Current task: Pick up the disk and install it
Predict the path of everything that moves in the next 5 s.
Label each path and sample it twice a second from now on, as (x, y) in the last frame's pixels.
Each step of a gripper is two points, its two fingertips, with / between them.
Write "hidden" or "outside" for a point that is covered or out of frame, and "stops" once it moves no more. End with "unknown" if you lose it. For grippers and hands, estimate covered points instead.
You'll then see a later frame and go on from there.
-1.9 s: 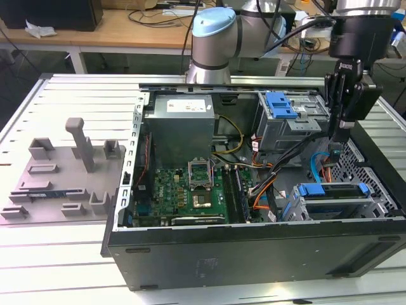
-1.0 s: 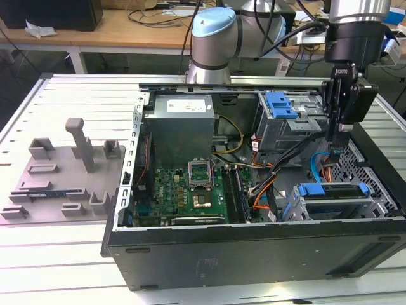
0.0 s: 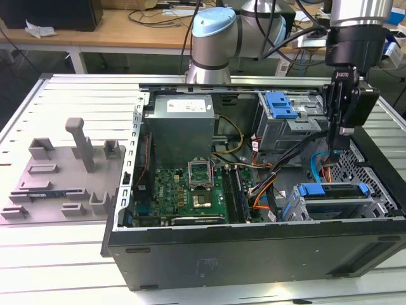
black SATA power connector with colored wires: (329, 163) (329, 163) (329, 163) (329, 163) (329, 163) (330, 163) (332, 164) (334, 164) (338, 165) (341, 166) (342, 166)
gripper: (333, 144)/(340, 148) (333, 145)/(339, 149) (333, 145)/(339, 149) (333, 145)/(339, 149) (335, 147)/(336, 148) (335, 147)/(336, 148) (338, 148)/(340, 149) (341, 152)/(343, 154) (344, 159)/(346, 160) (345, 162)/(347, 164) (345, 163)/(346, 165)

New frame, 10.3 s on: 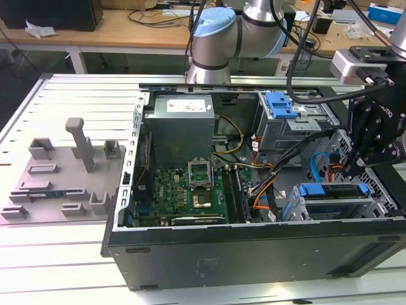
black SATA power connector with colored wires: (346, 170) (347, 171) (348, 172) (347, 173) (347, 174) (346, 175) (347, 175) (348, 176) (347, 177) stops
gripper: (349, 167)/(351, 170) (350, 169)/(352, 172) (351, 171)/(353, 174) (351, 172)/(353, 175) (350, 172)/(352, 176) (350, 173)/(351, 176) (350, 174)/(352, 177) (350, 175)/(352, 178) stops

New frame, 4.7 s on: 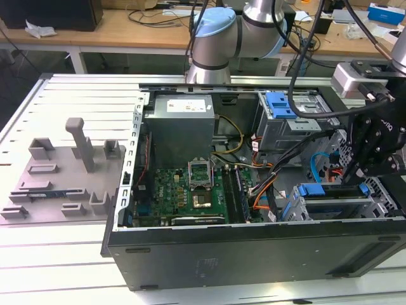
gripper: (349, 177)/(351, 180) (348, 178)/(350, 181) (348, 178)/(350, 181) (347, 179)/(349, 182) (346, 180)/(348, 183) (346, 180)/(347, 183) (346, 181)/(348, 184) (346, 180)/(348, 184) (349, 168)/(357, 182) (350, 158)/(365, 182) (350, 158)/(365, 182)

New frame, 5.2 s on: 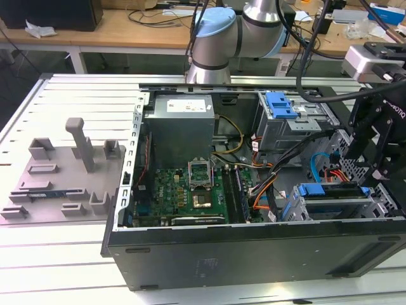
gripper: (350, 158)/(365, 182) (350, 158)/(365, 183) (350, 157)/(365, 182) (344, 147)/(359, 168) (344, 149)/(357, 163) (343, 148)/(354, 155) (336, 150)/(347, 158) (334, 153)/(344, 160) (334, 153)/(344, 160) (331, 154)/(340, 161) (331, 155)/(340, 162)

